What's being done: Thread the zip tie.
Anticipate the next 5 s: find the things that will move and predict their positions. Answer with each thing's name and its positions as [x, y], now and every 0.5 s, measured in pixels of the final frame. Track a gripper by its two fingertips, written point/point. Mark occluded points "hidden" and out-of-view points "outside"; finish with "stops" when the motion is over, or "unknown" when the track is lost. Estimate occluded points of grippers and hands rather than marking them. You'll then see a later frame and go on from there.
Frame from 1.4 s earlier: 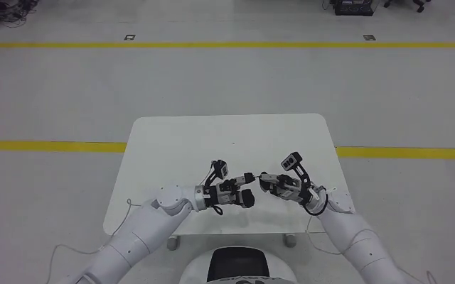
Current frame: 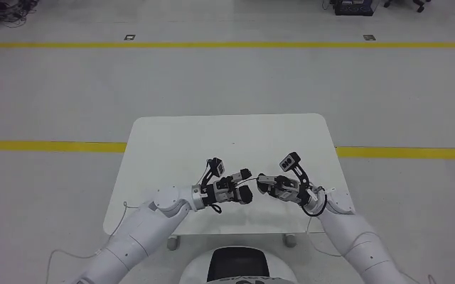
robot's left gripper: [251, 195]/[248, 172] [251, 195]/[248, 172] [253, 194]/[251, 173] [255, 189]/[254, 177] [254, 187]/[254, 178] [254, 187]/[253, 178] [253, 186]/[253, 177] [253, 185]/[252, 178] [254, 187]/[254, 182] stops

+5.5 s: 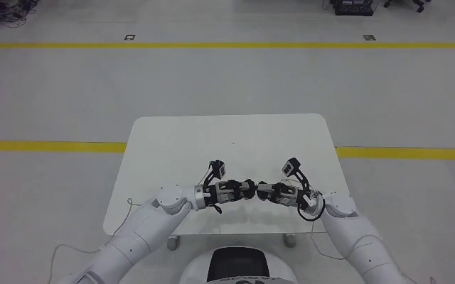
black zip tie: [247, 187] [247, 187] [244, 184] [238, 182] stops
robot's left gripper: [255, 186]/[256, 186] [254, 185]/[254, 185] [255, 186]/[255, 186] [244, 178]/[244, 177] [244, 182]/[244, 182] stops
robot's right gripper: [256, 187]/[256, 188] [265, 180]/[258, 190] [277, 173]/[260, 194] [277, 173]/[260, 194] [277, 173]/[260, 194] [290, 165]/[287, 181] [289, 159]/[300, 174] [288, 157]/[302, 173] [277, 164]/[303, 180] [273, 168]/[301, 179] [275, 174]/[308, 175]

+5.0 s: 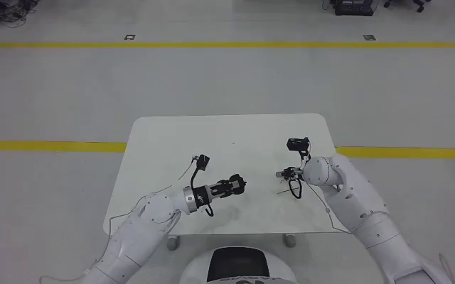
robot's right gripper: [275, 174]/[308, 175] [272, 180]/[305, 176] [272, 183]/[304, 178] [274, 184]/[305, 178] [281, 183]/[295, 180] [283, 185]/[293, 183] [282, 186]/[295, 185] [283, 187]/[294, 186] [286, 186]/[290, 185] [286, 187]/[289, 187] [288, 183]/[288, 183]

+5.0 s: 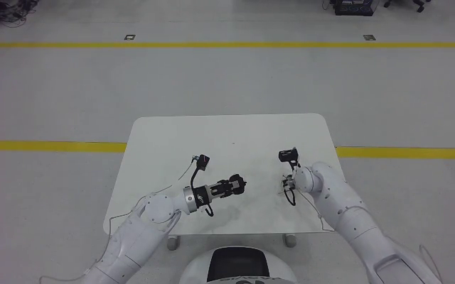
black zip tie: [289, 185] [292, 178] [290, 177] [289, 177] [282, 176] [276, 175] [273, 173] [269, 173] [264, 173] [260, 174] [258, 174]
robot's right gripper: [288, 183]/[288, 183] [292, 176]/[292, 176] [291, 173]/[292, 173] [290, 173]/[290, 173] [284, 170]/[285, 170] [274, 171]/[274, 171] [275, 168]/[276, 168] [270, 170]/[271, 170] [268, 169]/[269, 169] [261, 172]/[261, 172] [261, 170]/[262, 170]

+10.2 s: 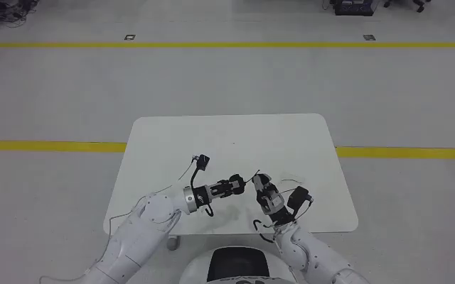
black zip tie: [237, 185] [237, 185] [237, 185] [237, 185] [237, 182] [238, 179] [239, 176] [240, 175] [241, 174] stops
black zip tie: [251, 178] [248, 180] [247, 181] [246, 182] [246, 178] [247, 173] [248, 168] [248, 166] stops
robot's left gripper: [244, 182]/[244, 181] [244, 182]/[244, 181] [244, 182]/[244, 181] [244, 182]/[244, 181] [244, 182]/[244, 181] [244, 182]/[244, 181] [245, 168]/[244, 168] [244, 168]/[244, 168] [246, 169]/[246, 168] [249, 171]/[249, 171] [250, 171]/[250, 170]
robot's right gripper: [255, 174]/[255, 174] [252, 176]/[252, 176] [250, 177]/[250, 176] [248, 178]/[248, 177] [253, 182]/[262, 174] [253, 202]/[277, 175] [259, 210]/[295, 179] [259, 209]/[298, 181] [256, 207]/[299, 181] [254, 198]/[299, 174] [254, 190]/[288, 171]

